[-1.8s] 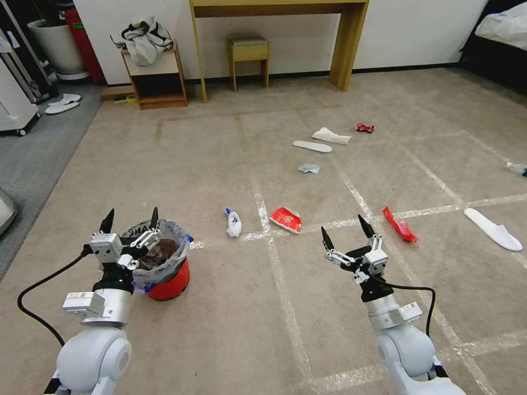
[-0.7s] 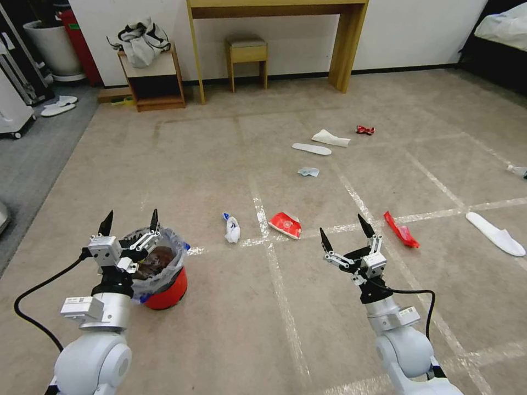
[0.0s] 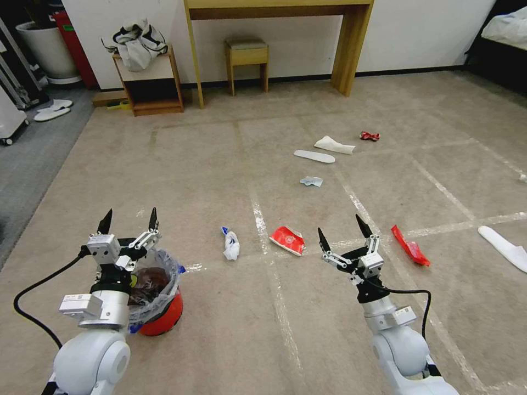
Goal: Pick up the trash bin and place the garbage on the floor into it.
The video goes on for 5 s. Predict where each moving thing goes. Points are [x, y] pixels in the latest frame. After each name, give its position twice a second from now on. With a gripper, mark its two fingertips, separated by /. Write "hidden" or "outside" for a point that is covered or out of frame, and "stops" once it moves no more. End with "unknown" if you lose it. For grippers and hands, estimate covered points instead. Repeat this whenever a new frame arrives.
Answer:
robot's left gripper: [112, 214]/[156, 212] [111, 213]/[155, 211] [97, 218]/[142, 213] [48, 203]/[99, 203] [79, 231]/[118, 228] [72, 251]/[109, 248] [64, 267]/[102, 261] [85, 283]/[120, 276] [89, 288]/[123, 281] [109, 279]/[140, 270] [112, 283]/[142, 272]
robot's right gripper: [358, 217]/[321, 230] [356, 217]/[319, 230] [353, 216]/[316, 229] [356, 216]/[319, 229] [354, 218]/[317, 232] [348, 221]/[312, 236] [346, 225]/[311, 240] [352, 227]/[316, 243] [353, 228]/[316, 244] stops

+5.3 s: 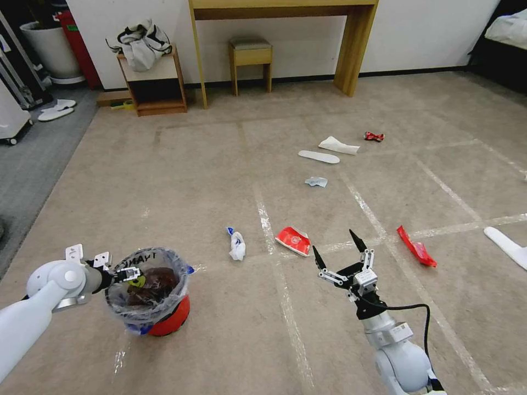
red trash bin with plastic liner: [148, 291] [156, 290] [158, 290] [152, 288] [146, 274] [154, 262] [172, 254] [184, 256] [191, 258] stops
red paper bag: [293, 241] [296, 242] [293, 241] [293, 241] [293, 241] [293, 241] [293, 241] [293, 241] [293, 243] [294, 252] [297, 269]
robot's left gripper: [116, 283]/[143, 274] [129, 286]/[140, 282] [130, 290]/[130, 290] [124, 289]/[124, 289] [113, 278]/[113, 277] [127, 259]/[127, 259] [143, 259]/[143, 259] [153, 261]/[153, 260] [162, 265]/[162, 265] stops
robot's right gripper: [352, 232]/[315, 248] [354, 233]/[317, 249] [353, 232]/[317, 248] [355, 232]/[318, 247] [365, 229]/[326, 241] [385, 226]/[343, 234] [382, 230]/[341, 237] [374, 235]/[333, 243] stops

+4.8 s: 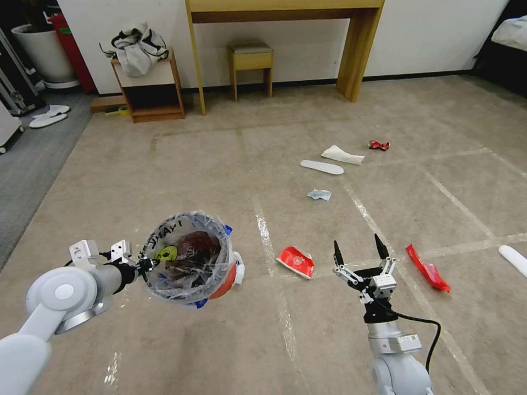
red trash bin with plastic liner: [188, 258] [187, 259] [186, 259] [187, 261] [185, 261] [183, 261] [181, 261] [177, 259] [173, 258] [176, 262] [178, 264]
red paper bag: [296, 262] [299, 281] [302, 301] [305, 325] [307, 339] stops
robot's left gripper: [159, 262]/[159, 262] [158, 263]/[158, 263] [158, 262]/[158, 262] [157, 264]/[158, 264] [156, 264]/[156, 264] [153, 263]/[153, 263] [152, 265]/[152, 265] [148, 264]/[148, 264] [144, 263]/[144, 263] [147, 266]/[147, 266] [150, 269]/[150, 269]
robot's right gripper: [377, 237]/[337, 243] [377, 236]/[337, 242] [377, 236]/[337, 242] [377, 237]/[337, 243] [374, 234]/[335, 243] [354, 230]/[326, 253] [338, 253]/[327, 284] [321, 273]/[318, 305] [310, 285]/[309, 317] [315, 297]/[315, 330] [320, 312]/[321, 345]

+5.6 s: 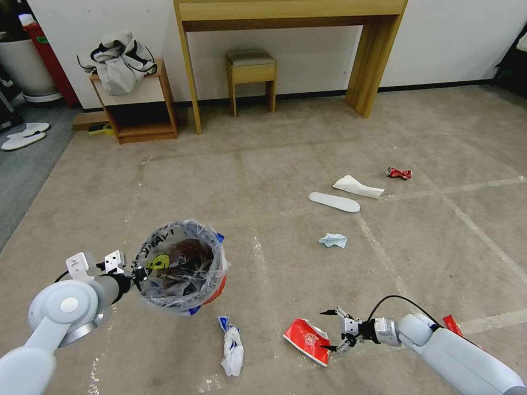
red trash bin with plastic liner: [180, 267] [181, 268] [182, 268] [181, 267] [182, 267] [184, 267] [184, 267] [185, 268] [183, 265] [179, 266] [175, 279]
red paper bag: [308, 342] [308, 342] [308, 342] [308, 342] [311, 344] [312, 346] [310, 348] [310, 349] [310, 292] [318, 236] [292, 195]
robot's left gripper: [151, 271]/[151, 271] [152, 272]/[152, 272] [152, 272]/[152, 272] [152, 271]/[152, 271] [153, 271]/[153, 270] [156, 270]/[156, 270] [155, 269]/[155, 269] [155, 270]/[155, 270] [154, 268]/[154, 268] [148, 273]/[148, 273] [145, 286]/[145, 285]
robot's right gripper: [323, 313]/[323, 345] [321, 316]/[320, 348] [318, 312]/[316, 342] [311, 316]/[308, 346] [313, 331]/[310, 355] [321, 335]/[318, 359] [316, 336]/[315, 344] [316, 339]/[316, 339] [316, 295]/[316, 295] [326, 223]/[326, 223] [302, 187]/[302, 187]

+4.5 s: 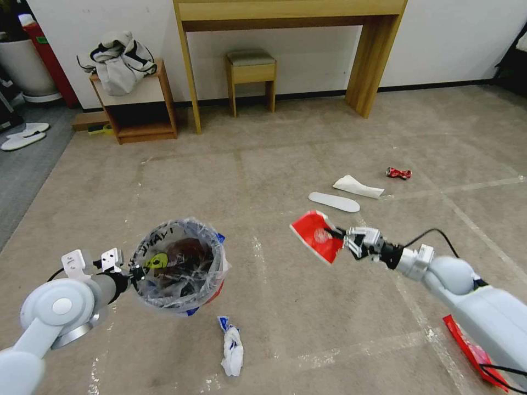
red trash bin with plastic liner: [179, 266] [175, 279] [177, 281] [179, 284] [180, 285] [182, 286] [183, 284] [182, 282] [179, 281] [167, 273] [162, 273]
red paper bag: [318, 236] [292, 195] [236, 219] [180, 243] [165, 249] [154, 249] [166, 261] [191, 281] [189, 279] [177, 272] [172, 272]
robot's left gripper: [148, 273]/[148, 273] [145, 286]/[145, 285] [150, 288]/[150, 288] [149, 288]/[149, 287] [150, 288]/[150, 288] [151, 288]/[151, 288] [152, 287]/[152, 287] [152, 286]/[152, 286] [149, 287]/[149, 286] [137, 280]/[137, 280] [131, 279]/[131, 279]
robot's right gripper: [326, 223]/[326, 223] [302, 187]/[302, 187] [236, 212]/[236, 213] [195, 230]/[195, 231] [179, 237]/[179, 237] [169, 238]/[169, 238] [174, 245]/[174, 245] [181, 236]/[177, 258] [188, 199]/[178, 242] [268, 129]/[243, 161] [312, 184]/[282, 194]

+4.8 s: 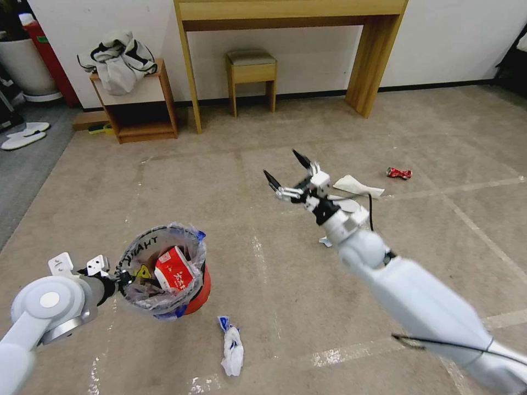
red trash bin with plastic liner: [164, 271] [158, 277] [156, 279] [156, 280] [156, 280] [156, 281] [156, 281] [156, 281] [156, 283] [160, 281] [161, 283]
red paper bag: [174, 270] [169, 276] [166, 277] [167, 278] [167, 279] [167, 279] [167, 279] [167, 281] [166, 281] [171, 279] [171, 281]
robot's left gripper: [134, 279]/[134, 279] [128, 285]/[128, 285] [125, 289]/[125, 289] [125, 289]/[125, 289] [125, 290]/[125, 290] [126, 291]/[126, 291] [126, 291]/[126, 291] [126, 291]/[126, 291] [125, 292]/[125, 292] [130, 289]/[130, 289] [130, 291]/[130, 291]
robot's right gripper: [298, 155]/[269, 174] [315, 203]/[285, 211] [312, 209]/[282, 218] [307, 212]/[278, 221] [301, 214]/[272, 224] [296, 216]/[267, 228] [295, 217]/[267, 229] [297, 217]/[268, 230] [298, 227]/[273, 244] [300, 255]/[284, 278] [304, 269]/[283, 282]

